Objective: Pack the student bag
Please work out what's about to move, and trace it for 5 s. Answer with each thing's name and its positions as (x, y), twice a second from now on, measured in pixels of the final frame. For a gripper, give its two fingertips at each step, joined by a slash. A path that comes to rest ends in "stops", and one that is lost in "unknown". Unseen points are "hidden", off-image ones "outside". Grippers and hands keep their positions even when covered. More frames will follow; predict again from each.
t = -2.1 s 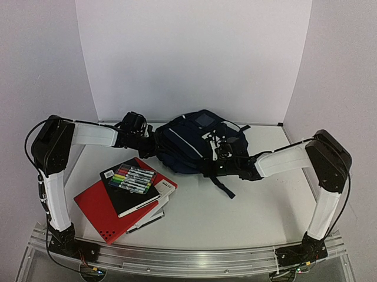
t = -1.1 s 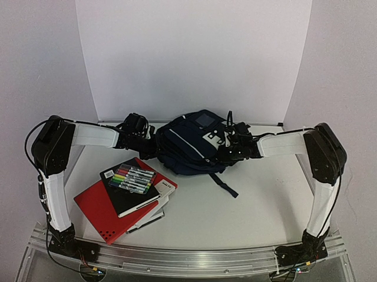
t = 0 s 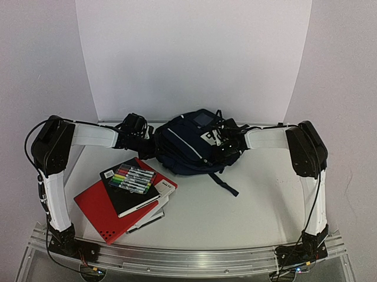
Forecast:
navy blue backpack: (199, 143) (202, 146) (205, 151) (210, 153) (216, 152) (220, 151) (218, 150) stops
left gripper: (160, 152)/(160, 149) (161, 154)/(161, 151) (161, 155)/(162, 152) (166, 156)/(167, 153) (175, 157)/(175, 154) (182, 162)/(183, 159) (185, 168)/(185, 165) (183, 168)/(184, 165) (178, 165)/(179, 162) stops
right gripper: (212, 161)/(210, 158) (213, 163)/(212, 160) (210, 170)/(210, 167) (209, 175)/(209, 171) (211, 174)/(211, 171) (212, 165)/(212, 162) (213, 165)/(213, 162) (209, 168)/(209, 164) (218, 168)/(218, 164) (209, 173)/(209, 169) (211, 175)/(210, 171)

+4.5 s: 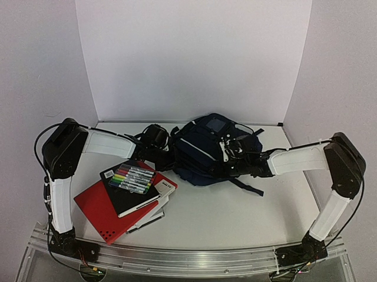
navy blue backpack: (216, 150) (216, 150) (210, 148) (206, 147) (204, 146) (209, 150) (216, 157) (218, 158) stops
left gripper: (178, 164)/(178, 162) (178, 164)/(178, 162) (170, 162)/(171, 159) (165, 155)/(165, 152) (162, 149)/(163, 146) (166, 139)/(165, 134) (173, 134)/(171, 127) (175, 146)/(175, 141) (175, 150)/(175, 147) stops
right gripper: (209, 173)/(209, 169) (211, 175)/(210, 171) (217, 167)/(217, 163) (226, 150)/(226, 146) (235, 141)/(235, 138) (249, 146)/(249, 143) (246, 162)/(246, 157) (213, 173)/(210, 166) (199, 178)/(194, 171) (196, 175)/(191, 168) (194, 169)/(190, 161)

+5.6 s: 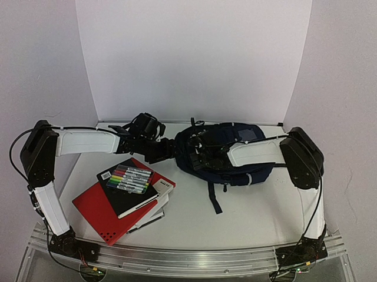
left gripper: (180, 153)/(180, 148) (193, 157)/(192, 152) (203, 157)/(201, 152) (203, 163)/(204, 158) (202, 168)/(204, 163) (204, 167)/(205, 163) (207, 166)/(208, 161) stops
right gripper: (195, 168)/(192, 163) (207, 154)/(206, 151) (209, 153)/(207, 150) (210, 148)/(209, 145) (211, 146)/(210, 143) (212, 145)/(211, 142) (213, 144)/(212, 141) (213, 143)/(212, 140) stops

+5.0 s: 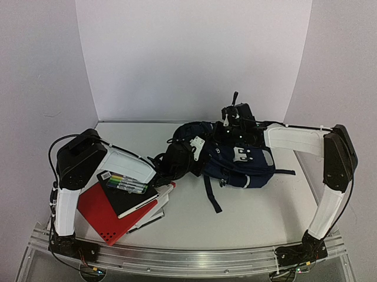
navy blue backpack: (226, 155) (226, 155) (227, 156) (227, 157) (227, 157) (227, 157) (227, 157) (228, 157) (229, 158) (226, 163) (222, 166)
left gripper: (208, 164)/(209, 160) (207, 164)/(208, 160) (201, 164)/(203, 160) (202, 166)/(202, 162) (204, 168)/(204, 163) (212, 170)/(211, 166) (216, 169)/(215, 165) (212, 165)/(212, 161) (203, 157)/(203, 154) (192, 152)/(192, 149) (182, 150)/(182, 148)
right gripper: (213, 140)/(212, 137) (215, 140)/(213, 137) (216, 143)/(214, 140) (216, 142)/(215, 139) (218, 141)/(217, 138) (219, 140)/(217, 138) (219, 140)/(218, 137) (220, 140)/(219, 137) (219, 143)/(219, 140) (213, 152)/(211, 148) (208, 157)/(207, 152)

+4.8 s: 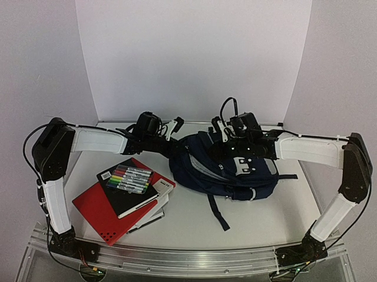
navy blue backpack: (224, 166) (217, 168) (215, 167) (212, 164) (210, 161) (207, 165) (209, 168) stops
left gripper: (185, 150)/(185, 147) (177, 152)/(177, 150) (176, 153)/(176, 151) (173, 151)/(173, 149) (171, 150)/(171, 147) (166, 142)/(166, 140) (170, 142)/(170, 140) stops
right gripper: (210, 155)/(209, 152) (205, 161)/(202, 154) (185, 179)/(180, 170) (188, 174)/(184, 167) (192, 169)/(189, 164) (201, 162)/(199, 158) (204, 165)/(201, 160) (192, 177)/(187, 169) (178, 181)/(173, 173) stops

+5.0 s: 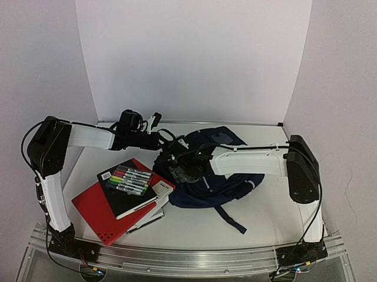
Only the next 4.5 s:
navy blue backpack: (207, 169) (206, 168) (204, 169) (203, 171) (208, 169) (216, 166) (220, 164) stops
pack of colored markers: (130, 180) (130, 180) (128, 182) (127, 184) (127, 185) (127, 185) (128, 185) (130, 186) (133, 186) (138, 184)
left gripper: (169, 143)/(169, 141) (169, 144)/(169, 142) (174, 136)/(174, 133) (177, 135)/(177, 132) (163, 140)/(160, 135) (139, 147)/(131, 139) (124, 157)/(117, 149) (121, 170)/(121, 164) (117, 178)/(122, 172) (112, 179)/(117, 171)
right gripper: (178, 181)/(172, 173) (186, 187)/(181, 182) (196, 169)/(193, 165) (198, 168)/(195, 164) (205, 162)/(202, 158) (215, 154)/(213, 150) (220, 151)/(218, 147) (220, 153)/(218, 149) stops

